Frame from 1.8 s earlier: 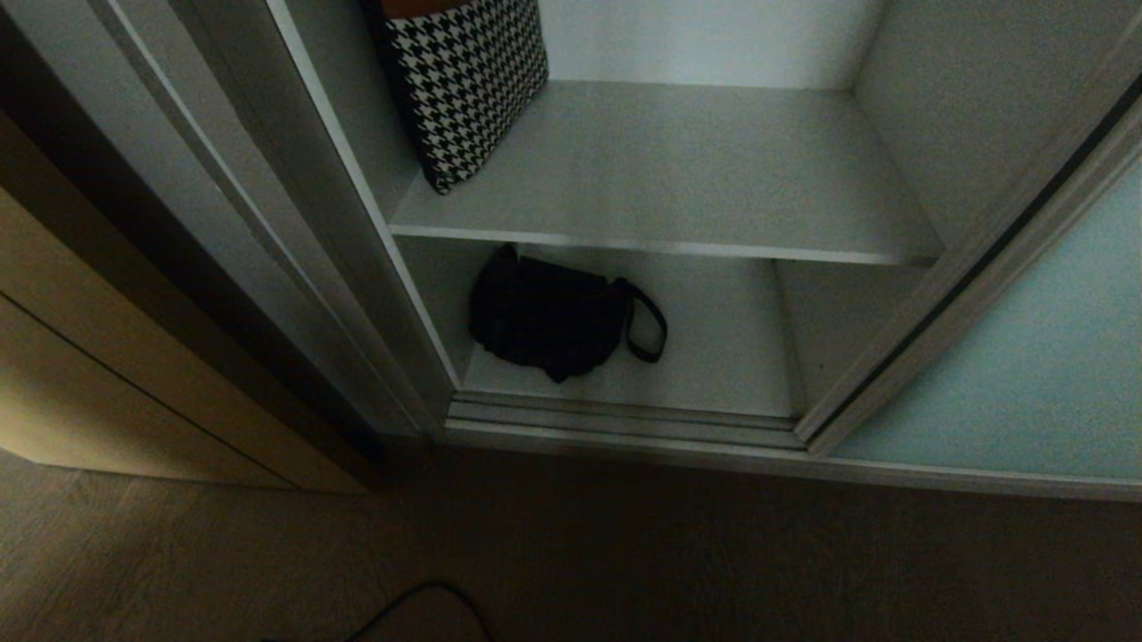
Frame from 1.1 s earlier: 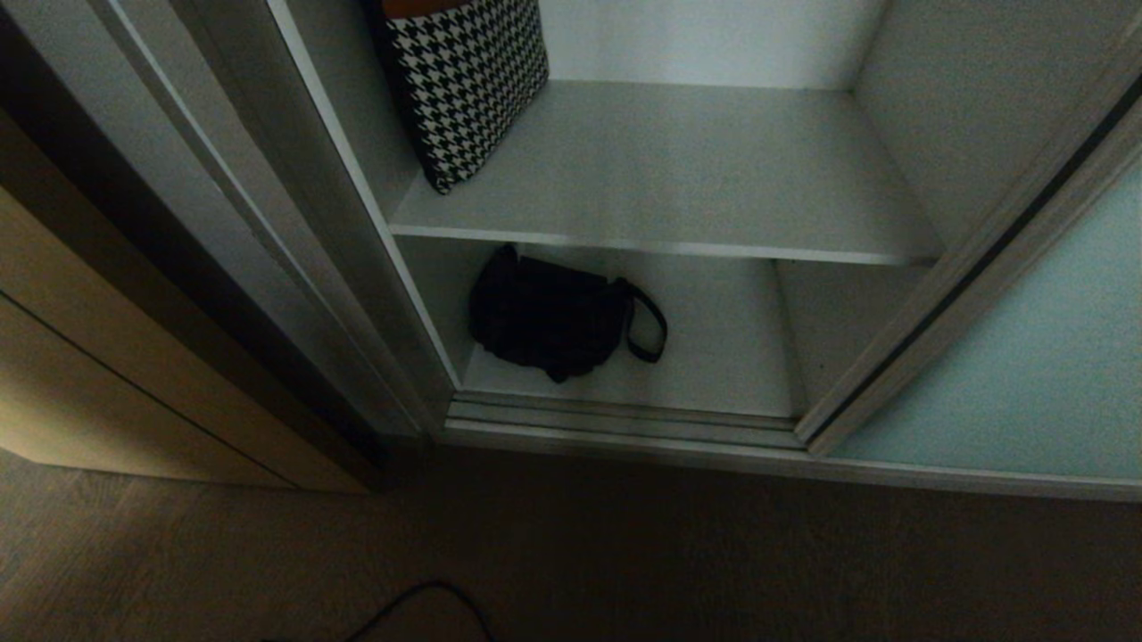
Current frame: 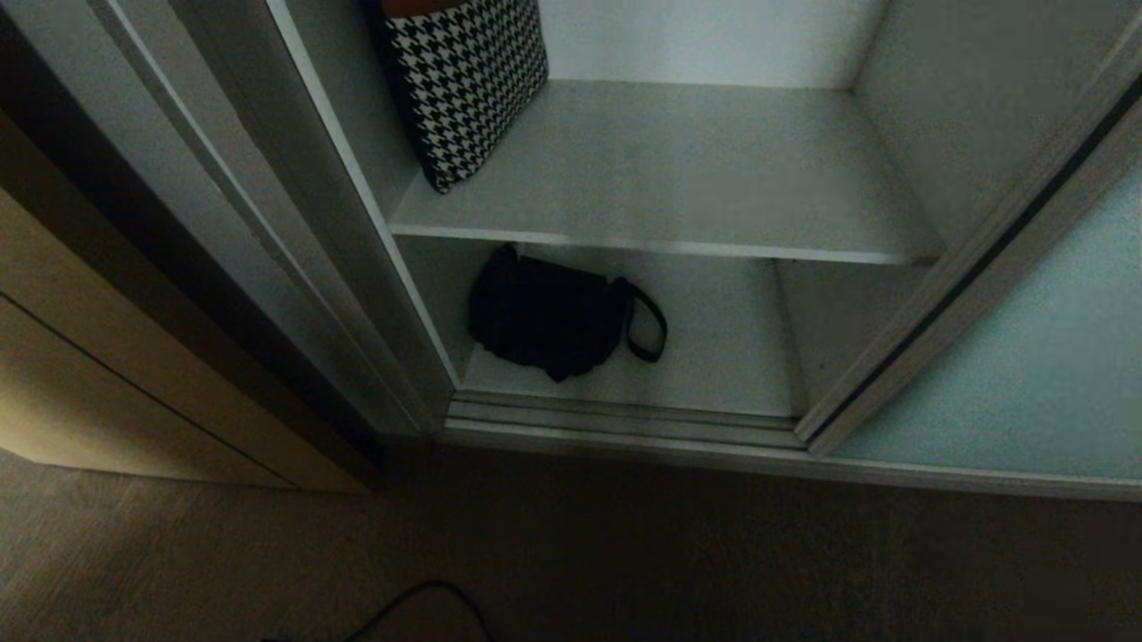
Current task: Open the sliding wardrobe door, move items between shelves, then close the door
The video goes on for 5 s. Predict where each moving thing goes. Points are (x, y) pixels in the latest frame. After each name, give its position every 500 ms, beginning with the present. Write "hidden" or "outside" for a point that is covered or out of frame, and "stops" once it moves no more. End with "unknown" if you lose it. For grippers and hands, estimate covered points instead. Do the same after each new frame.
frosted light-blue sliding wardrobe door: (1031, 351) (1031, 351) (1031, 351) (1012, 318) (992, 285) (954, 253) (899, 234) (850, 221) (813, 214) (782, 207) (763, 204)

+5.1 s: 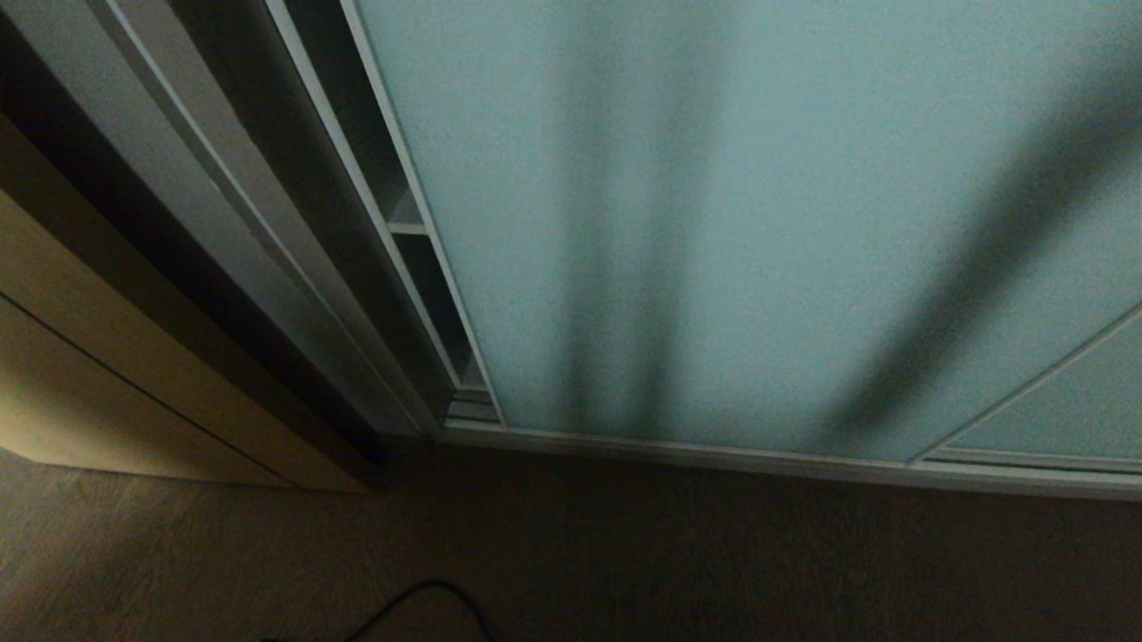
frosted light-blue sliding wardrobe door: (758, 203) (752, 202) (751, 202) (751, 202) (750, 202) (748, 202) (736, 199) (718, 196) (703, 193) stops

